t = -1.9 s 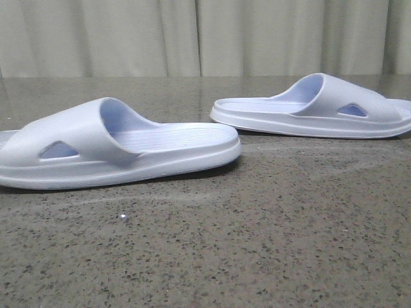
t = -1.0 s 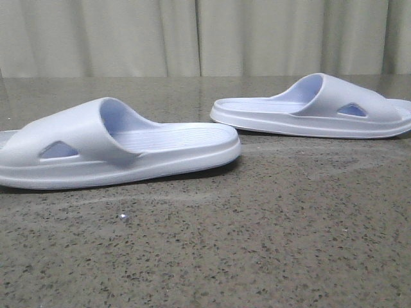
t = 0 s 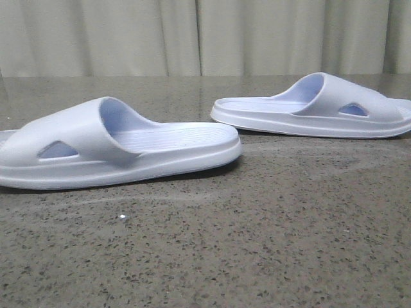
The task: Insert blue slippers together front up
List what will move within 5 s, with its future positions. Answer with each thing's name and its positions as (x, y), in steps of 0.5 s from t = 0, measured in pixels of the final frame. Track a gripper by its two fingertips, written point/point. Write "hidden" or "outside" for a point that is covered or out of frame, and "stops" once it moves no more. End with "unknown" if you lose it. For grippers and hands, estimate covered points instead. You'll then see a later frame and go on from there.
light blue slipper: (116, 149) (116, 149) (116, 149) (116, 149) (116, 149) (116, 149) (116, 149) (116, 149) (116, 151) (111, 127) (106, 70)
light blue slipper: (316, 111) (316, 111) (316, 111) (316, 111) (316, 111) (315, 111) (311, 110) (311, 108) (310, 108) (309, 93) (305, 36)
left gripper: outside outside outside outside outside outside outside (13, 126)/(0, 164) (14, 135)/(1, 160) (21, 102)/(8, 121) (23, 38)/(10, 55)
right gripper: outside outside outside outside (402, 87)/(409, 122) (389, 101)/(403, 122) (389, 104)/(399, 117) (388, 98)/(398, 110) (387, 97)/(398, 110) (387, 76)/(397, 89) (385, 6)/(395, 19)

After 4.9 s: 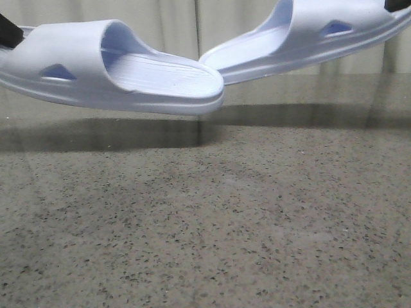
light blue slipper: (105, 72) (111, 62) (118, 51) (121, 56) (110, 72) (105, 74) (106, 69) (112, 66) (113, 73) (116, 98) (122, 117)
light blue slipper: (308, 37) (293, 32) (277, 26) (238, 43) (213, 59) (190, 69) (183, 62) (196, 60) (199, 71) (194, 85) (196, 90)
left gripper: (21, 38)/(8, 56) (30, 34)/(19, 51) (40, 30)/(29, 46) (45, 21)/(35, 38) (43, 20)/(34, 37) (40, 17)/(32, 34) (39, 17)/(31, 34) (43, 16)/(35, 34) (45, 24)/(36, 41) (40, 38)/(22, 59) (37, 47)/(10, 71)
right gripper: (387, 6)/(396, 20) (380, 4)/(389, 17) (372, 1)/(382, 13) (326, 42)/(335, 54) (299, 56)/(308, 68) (275, 73)/(283, 84) (268, 66)/(277, 78) (305, 54)/(312, 68) (338, 46)/(344, 62) (341, 46)/(347, 62) (345, 46)/(351, 62)

